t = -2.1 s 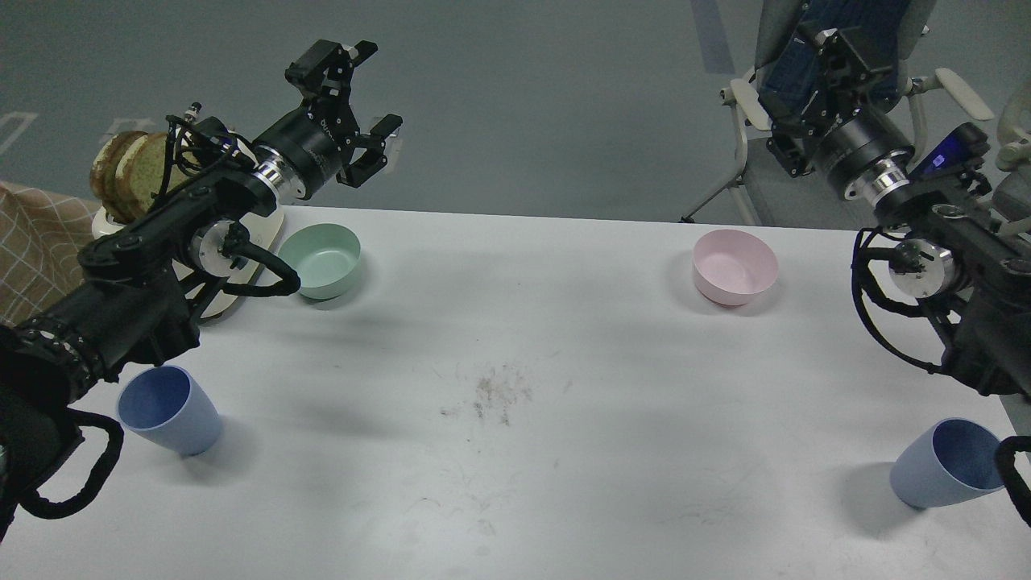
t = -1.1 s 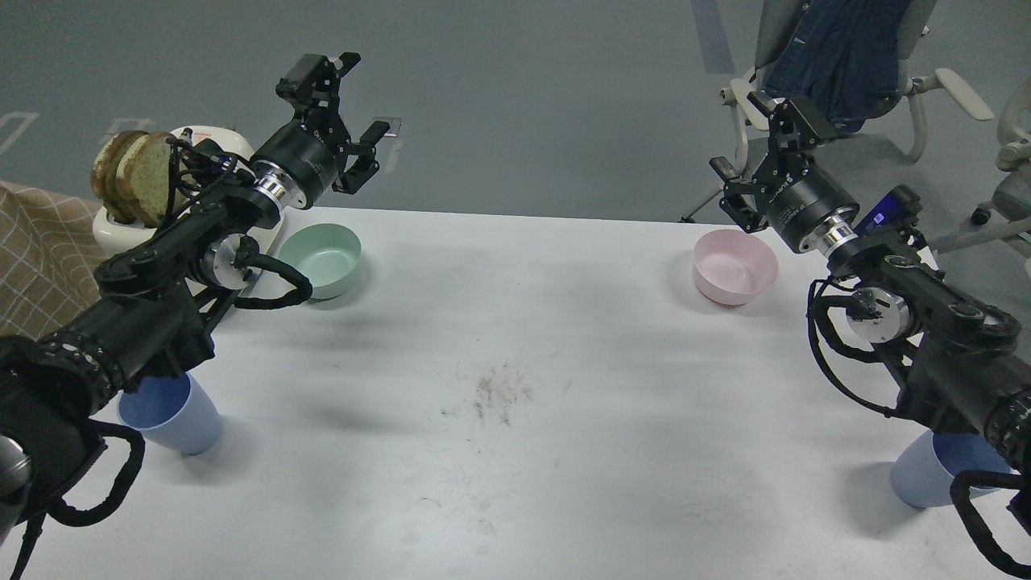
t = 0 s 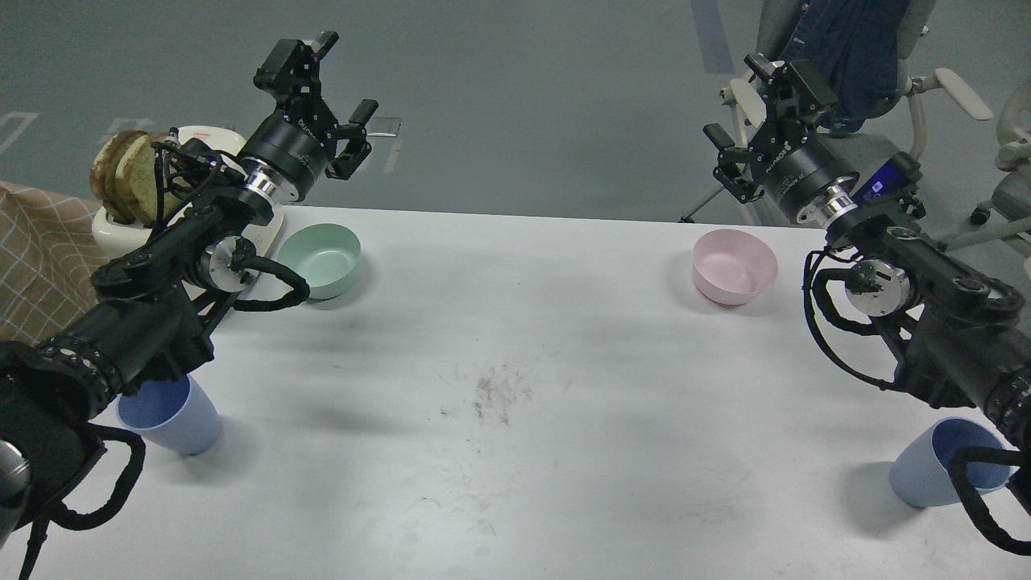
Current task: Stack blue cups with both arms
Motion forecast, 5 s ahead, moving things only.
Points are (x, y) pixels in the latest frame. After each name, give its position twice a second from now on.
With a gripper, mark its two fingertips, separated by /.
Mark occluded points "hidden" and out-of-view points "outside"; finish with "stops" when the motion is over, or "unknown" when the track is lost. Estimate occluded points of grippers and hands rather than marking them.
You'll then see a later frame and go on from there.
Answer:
blue cup: (171, 409) (171, 409) (171, 409) (171, 409) (171, 409) (171, 409) (171, 409) (255, 357) (375, 282) (486, 286) (561, 348)
robot's left gripper: (328, 37)/(369, 99) (341, 28)/(379, 92) (316, 80)/(292, 107) (148, 301)/(91, 268) (149, 369)/(99, 353) (150, 380)/(105, 370) (150, 384)/(141, 382) (144, 379)/(144, 379) (267, 205)/(267, 205) (509, 267)/(509, 267) (563, 318)/(563, 318)
robot's right gripper: (748, 63)/(708, 127) (738, 63)/(698, 127) (734, 60)/(695, 125) (730, 73)/(691, 136) (722, 80)/(684, 143) (726, 80)/(688, 143) (726, 87)/(689, 149) (727, 87)/(689, 150) outside/(721, 52) outside outside

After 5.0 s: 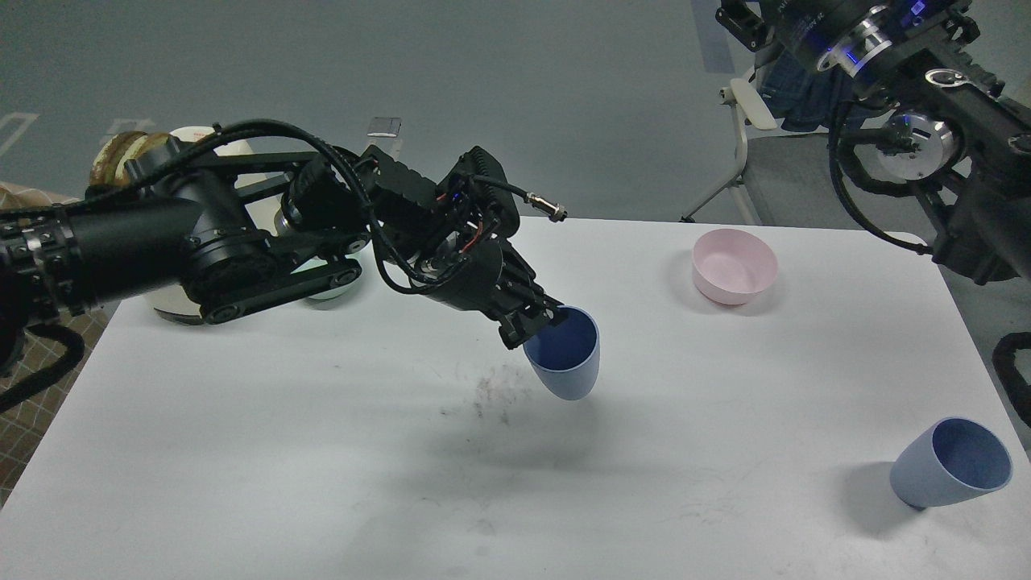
blue cup: (564, 351) (561, 376) (567, 383) stops
blue cup: (949, 464) (949, 464) (949, 464) (949, 464) (949, 464) (949, 464) (949, 464) (948, 465) (947, 467) (936, 341) (747, 221)
robot's left gripper: (562, 320)/(562, 320) (562, 345)/(562, 345) (571, 366)/(559, 333) (670, 253)/(626, 220) outside/(520, 43) outside/(522, 69) (520, 13)/(523, 83) (516, 17)/(520, 86) (514, 19)/(518, 89) stops
robot's right gripper: outside outside outside outside (1002, 41)/(994, 109) outside outside (964, 452)/(1000, 457) (973, 469)/(973, 469) (989, 356)/(989, 356) (774, 206)/(774, 206)

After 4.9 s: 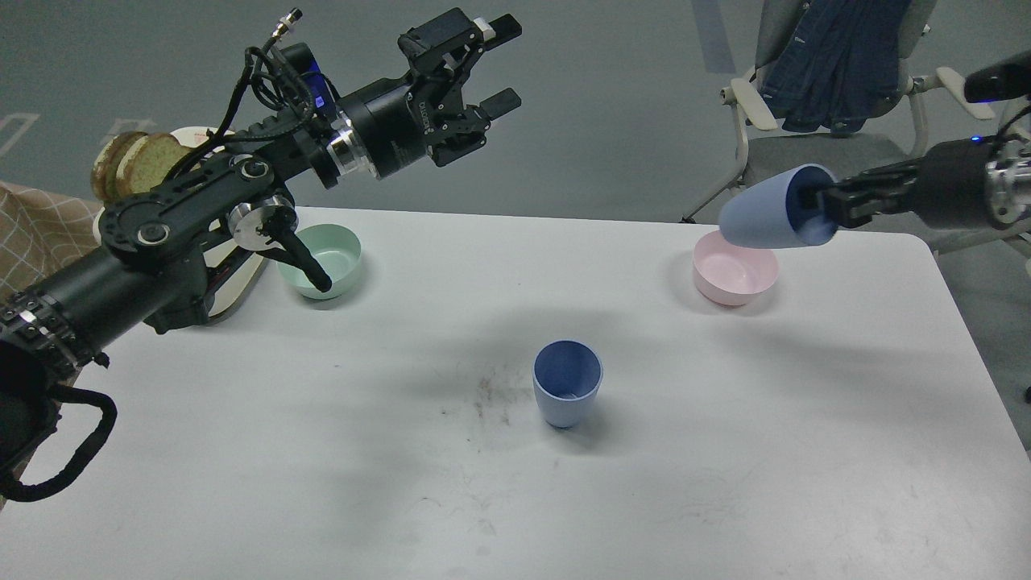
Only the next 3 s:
blue cup: (780, 208) (624, 284) (584, 332) (578, 341) (579, 345) (577, 351) (576, 356)
robot's left gripper: (512, 24)/(516, 93) (509, 23)/(513, 91) (510, 20)/(514, 89) (509, 16)/(514, 85) (509, 13)/(513, 83) (505, 7)/(510, 78) outside/(485, 63)
robot's right gripper: (816, 204)/(816, 204) (632, 279)/(632, 279) (597, 313)/(597, 313) (601, 315)/(601, 315) (598, 326)/(602, 321) (592, 336)/(613, 306) (593, 125)/(647, 125)

